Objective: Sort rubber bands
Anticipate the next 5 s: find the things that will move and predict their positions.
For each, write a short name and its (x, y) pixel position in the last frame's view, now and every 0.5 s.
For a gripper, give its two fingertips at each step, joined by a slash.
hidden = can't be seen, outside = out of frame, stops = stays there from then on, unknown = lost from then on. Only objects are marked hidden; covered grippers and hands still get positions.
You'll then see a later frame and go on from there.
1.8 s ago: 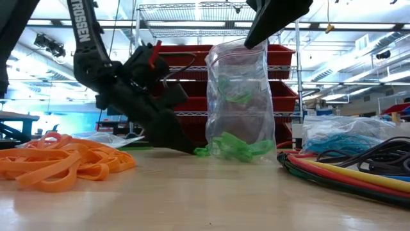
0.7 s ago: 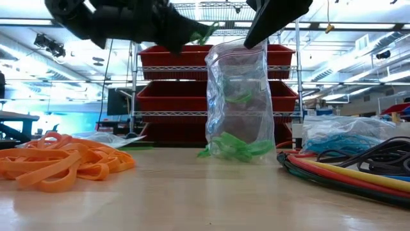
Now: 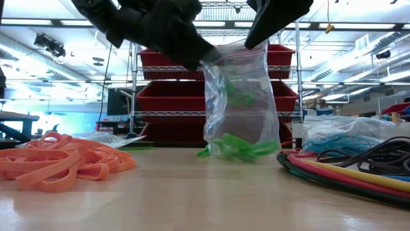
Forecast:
green rubber band: (236, 96) (259, 142) (259, 142) (259, 142) (259, 142) (259, 142) (258, 142) (263, 141) stops
green rubber band: (214, 152) (214, 152) (214, 152) (214, 152) (214, 152) (214, 152) (215, 151) (220, 148) (201, 128) (206, 35) (217, 49)
green rubber band: (208, 153) (208, 153) (208, 153) (208, 153) (208, 153) (208, 153) (211, 153) (218, 150) (195, 139) (177, 155) (177, 155)
green rubber band: (221, 151) (221, 151) (221, 151) (221, 151) (221, 151) (221, 151) (222, 151) (224, 150) (204, 144) (206, 148) (206, 148)
green rubber band: (224, 153) (224, 153) (224, 153) (224, 153) (224, 153) (224, 153) (225, 153) (226, 152) (206, 149) (209, 152) (209, 152)
green rubber band: (240, 99) (239, 106) (239, 106) (239, 106) (239, 106) (239, 106) (239, 106) (243, 107) (243, 130) (243, 135) (243, 136)
robot's left gripper: (228, 62)/(227, 59) (214, 46)/(213, 42) (191, 80)/(191, 80) (179, 110)/(180, 107) (188, 149)/(190, 150) (195, 155)/(197, 157) (195, 155)/(198, 157) (207, 166)/(208, 167) (194, 118)/(194, 118) (197, 37)/(197, 37) (210, 21)/(210, 21)

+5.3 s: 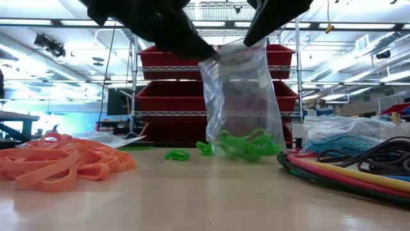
green rubber band: (224, 57) (224, 82) (225, 89) (224, 90) (224, 90) (224, 90) (224, 91) (225, 92) (226, 94) (226, 95) (228, 105)
green rubber band: (177, 155) (177, 155) (177, 155) (178, 155) (179, 155) (180, 155) (199, 82) (216, 28) (225, 47) (208, 60) (247, 137)
green rubber band: (243, 137) (245, 140) (246, 141) (246, 141) (246, 141) (245, 141) (245, 141) (246, 141) (247, 142) (250, 142) (247, 144)
robot's left gripper: (219, 57)/(218, 56) (221, 56)/(220, 54) (197, 30)/(193, 24) (160, 103)/(150, 101) (166, 129)/(152, 130) (179, 158)/(170, 161) (178, 101)/(178, 101) (221, 38)/(220, 38) (228, 49)/(224, 46) (218, 61)/(211, 57) (222, 56)/(220, 49)

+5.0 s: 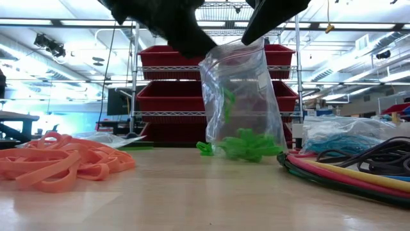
clear zip bag: (242, 100) (244, 103) (250, 101) (254, 98) (254, 107) (250, 102) (246, 101) stops
green rubber band: (265, 142) (266, 144) (273, 138) (281, 133) (276, 146) (272, 144) (264, 143) stops
green rubber band: (228, 105) (233, 122) (244, 128) (254, 126) (251, 142) (248, 139) (239, 137) stops
green rubber band: (247, 137) (251, 140) (258, 136) (264, 132) (262, 145) (259, 142) (252, 142) stops
green rubber band: (206, 148) (206, 148) (209, 147) (213, 147) (213, 139) (207, 103) (201, 77) (200, 108) (181, 133) (187, 126) (207, 67)
green rubber band: (209, 152) (209, 152) (211, 152) (214, 152) (213, 145) (207, 110) (200, 87) (196, 118) (194, 152) stops
green rubber band: (247, 144) (248, 146) (255, 141) (262, 136) (259, 148) (255, 146) (250, 146) stops
bunch of green rubber bands: (250, 150) (250, 150) (257, 145) (264, 140) (260, 151) (256, 149) (250, 149) stops
robot's left gripper: (222, 56)/(220, 49) (193, 70)/(192, 67) (189, 129)/(185, 127) (206, 147)/(203, 149) (202, 153)/(202, 153) (198, 85)/(198, 85) (195, 64)/(195, 64) (191, 104)/(191, 105) (189, 117)/(187, 118) (188, 122)/(188, 122) (211, 32)/(210, 32)
robot's right gripper: (244, 42)/(244, 42) (251, 50)/(251, 50) (253, 42)/(253, 42) (259, 42)/(259, 42) (261, 58)/(261, 58) (252, 41)/(252, 41) (249, 39)/(249, 39) stops

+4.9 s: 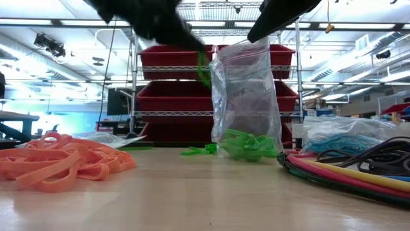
green rubber band: (204, 69) (220, 63) (228, 74) (237, 118) (238, 130) stops
green rubber band: (195, 152) (195, 152) (195, 152) (195, 152) (195, 152) (196, 152) (196, 136) (188, 84) (205, 70) (223, 56) (229, 85)
robot's left gripper: (207, 49)/(207, 49) (219, 31)/(219, 31) (232, 49)/(230, 49) (225, 49)/(219, 43) (185, 95)/(173, 95) (186, 148)/(178, 154) (187, 157)/(187, 157) (186, 43)/(186, 43) (217, 29)/(217, 29) (228, 53)/(224, 52) (223, 52)/(217, 52)

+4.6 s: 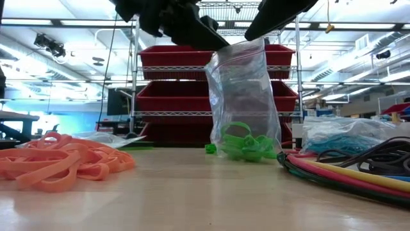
clear zip bag: (243, 101) (243, 101) (243, 101) (207, 114) (192, 138) stops
green rubber band: (261, 144) (261, 144) (261, 144) (254, 150) (250, 154) stops
green rubber band: (238, 141) (238, 141) (238, 141) (233, 145) (225, 150) stops
green rubber band: (250, 142) (250, 143) (250, 143) (243, 146) (237, 151) stops
green rubber band: (236, 132) (236, 132) (236, 133) (230, 141) (223, 144) stops
green rubber band: (226, 53) (230, 93) (234, 133) (225, 144) (215, 152) stops
green rubber band: (247, 147) (247, 147) (247, 147) (241, 150) (234, 153) stops
bunch of green rubber bands: (248, 151) (248, 151) (248, 151) (242, 153) (234, 155) stops
green rubber band: (217, 149) (217, 149) (217, 149) (217, 149) hidden hidden hidden hidden (176, 150) (169, 150) (168, 150)
robot's left gripper: (230, 50)/(224, 47) (217, 48)/(213, 49) (197, 89)/(194, 88) (210, 137)/(210, 139) (210, 150)/(209, 150) (213, 123)/(213, 123) (197, 133)/(197, 133) (189, 141)/(188, 142) (167, 138)/(164, 137) (154, 120)/(150, 120) (140, 126)/(134, 129)
robot's right gripper: (247, 37)/(247, 37) (247, 37)/(247, 37) (247, 37)/(247, 37) (245, 37)/(245, 37) (246, 38)/(246, 38) (244, 40)/(244, 40) (212, 71)/(212, 74) (185, 53)/(189, 64) (169, 30)/(175, 44) (165, 27)/(172, 40) (166, 28)/(173, 41)

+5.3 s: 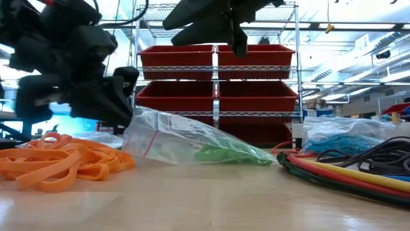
clear zip bag: (192, 138) (192, 138) (192, 138) (195, 135) (204, 118) (181, 84) (199, 119) (217, 112) (219, 113) (219, 117) (218, 120)
green rubber band: (250, 154) (250, 154) (250, 154) (250, 154) (254, 151) (216, 126) (250, 149) (260, 149) (261, 151) stops
green rubber band: (225, 150) (225, 150) (225, 150) (227, 149) (231, 145) (195, 121) (231, 145) (243, 148) (246, 150) (246, 151) (244, 153)
green rubber band: (237, 151) (237, 151) (237, 151) (238, 150) (242, 148) (205, 123) (241, 146) (252, 150) (254, 151) stops
green rubber band: (223, 144) (223, 144) (223, 144) (224, 145) (226, 142) (189, 118) (226, 141) (237, 145) (240, 147) (240, 149) (238, 151)
green rubber band: (215, 152) (215, 152) (215, 152) (216, 151) (222, 145) (187, 121) (222, 146) (235, 148) (237, 149) (236, 151) (235, 152)
green rubber band: (234, 153) (234, 153) (234, 153) (234, 153) (240, 150) (202, 126) (237, 149) (249, 152) (251, 153) stops
bunch of green rubber bands: (234, 155) (234, 155) (234, 155) (235, 155) (241, 153) (204, 129) (238, 152) (249, 155) stops
robot's left gripper: (136, 120)/(128, 123) (139, 107)/(122, 118) (139, 119)/(121, 132) (166, 128)/(158, 136) (184, 108)/(184, 109) (200, 50)/(200, 50) (202, 117)/(202, 117) (231, 82)/(231, 82) (229, 96)/(228, 95) (226, 98)/(226, 98) (224, 103)/(223, 103)
robot's right gripper: (166, 28)/(173, 41) (166, 28)/(173, 41) (166, 28)/(173, 41) (166, 28)/(173, 41) outside outside/(183, 5) (192, 10)/(194, 21) (196, 12)/(194, 20) (193, 36)/(194, 36) (194, 74)/(191, 69) (187, 54)/(185, 53)

